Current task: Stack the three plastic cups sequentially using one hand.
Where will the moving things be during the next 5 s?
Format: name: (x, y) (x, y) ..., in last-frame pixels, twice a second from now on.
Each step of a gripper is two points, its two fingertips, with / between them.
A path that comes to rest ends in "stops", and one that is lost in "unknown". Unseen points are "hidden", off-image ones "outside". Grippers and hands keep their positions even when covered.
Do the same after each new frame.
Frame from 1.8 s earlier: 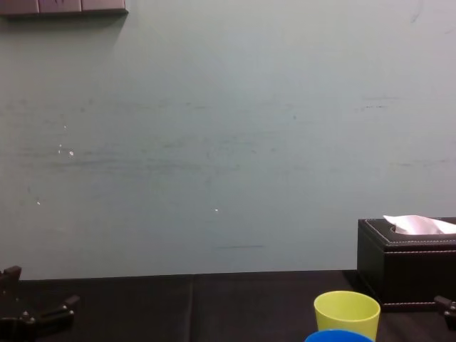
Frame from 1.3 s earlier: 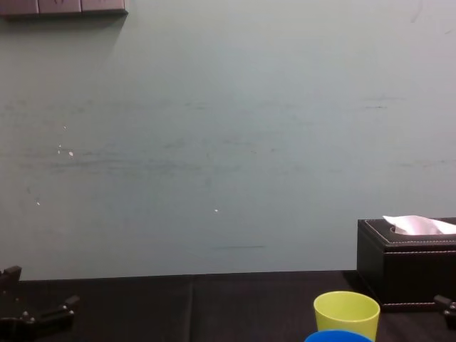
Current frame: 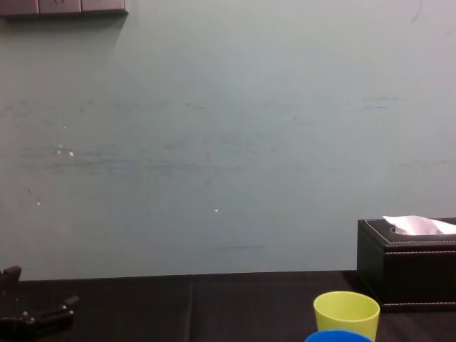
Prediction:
purple plastic cup: hidden hidden hidden hidden hidden hidden hidden hidden (435, 330) (421, 305) (386, 283)
right gripper: outside outside outside outside outside outside outside outside outside (394, 302)/(439, 282) (358, 276)/(404, 259)

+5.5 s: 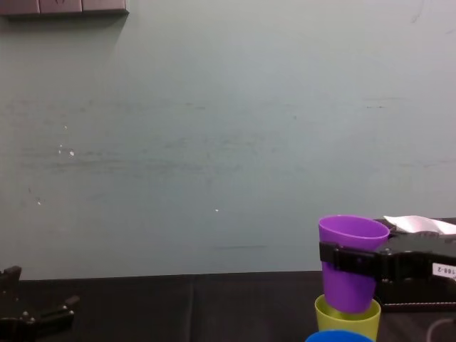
purple plastic cup: (351, 261) (350, 280) (349, 297) (350, 304) (349, 310) (348, 316) stops
right gripper: (322, 251)/(368, 237) (321, 273)/(367, 256) (321, 292)/(366, 273) (325, 297)/(371, 277) (341, 291)/(389, 271) (358, 286)/(407, 265) (368, 283)/(418, 261) outside outside outside outside

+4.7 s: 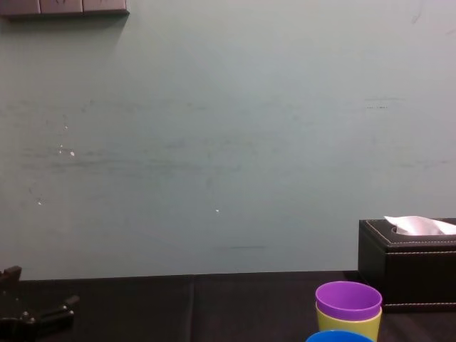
blue plastic cup: (339, 341) (339, 341) (339, 341) (339, 341) (337, 341) (343, 336) (350, 304) (345, 263) (342, 252) (341, 256) (342, 273)
right gripper: outside outside outside outside outside outside (320, 296)/(375, 273) (314, 248)/(367, 230) (313, 238)/(361, 222) (313, 243)/(358, 226) (314, 262)/(359, 244)

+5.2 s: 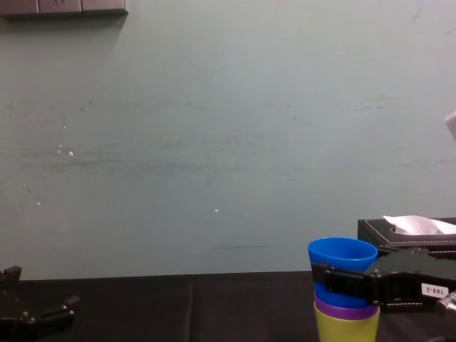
blue plastic cup: (343, 281) (345, 284) (347, 300) (347, 309) stops
right gripper: (314, 271)/(359, 253) (317, 277)/(362, 258) (316, 279)/(362, 258) (315, 278)/(363, 256) (349, 258)/(402, 239) (398, 244)/(454, 229) (411, 294)/(455, 271) (409, 300)/(455, 276) stops

